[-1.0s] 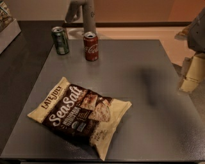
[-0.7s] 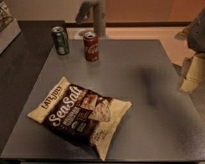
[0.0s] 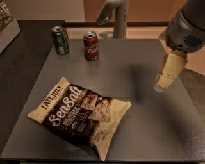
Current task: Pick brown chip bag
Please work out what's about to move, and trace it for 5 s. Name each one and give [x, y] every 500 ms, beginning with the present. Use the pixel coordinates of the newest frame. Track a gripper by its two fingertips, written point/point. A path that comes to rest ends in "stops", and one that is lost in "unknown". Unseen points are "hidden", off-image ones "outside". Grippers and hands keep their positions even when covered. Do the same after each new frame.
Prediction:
brown chip bag: [81, 114] [81, 114] [81, 114] [81, 114] [81, 114] [82, 113] [82, 112] [82, 110] [85, 109] [92, 102] [98, 94]
robot gripper: [159, 90]/[160, 37] [140, 94]/[144, 41] [121, 98]/[128, 44] [105, 104]/[115, 51] [100, 111]/[109, 60] [98, 114]/[106, 69] [100, 110]/[105, 82] [102, 105]/[105, 95] [107, 98]/[108, 94] [110, 90]/[111, 86] [113, 78]/[114, 75]

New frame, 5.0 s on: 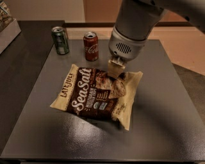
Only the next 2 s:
brown chip bag: [98, 94] [107, 79] [116, 64] [123, 51] [126, 43]
robot gripper: [113, 78]/[114, 75] [118, 61]/[119, 58] [123, 44]/[124, 40] [127, 28]/[128, 25] [130, 18]/[131, 15]

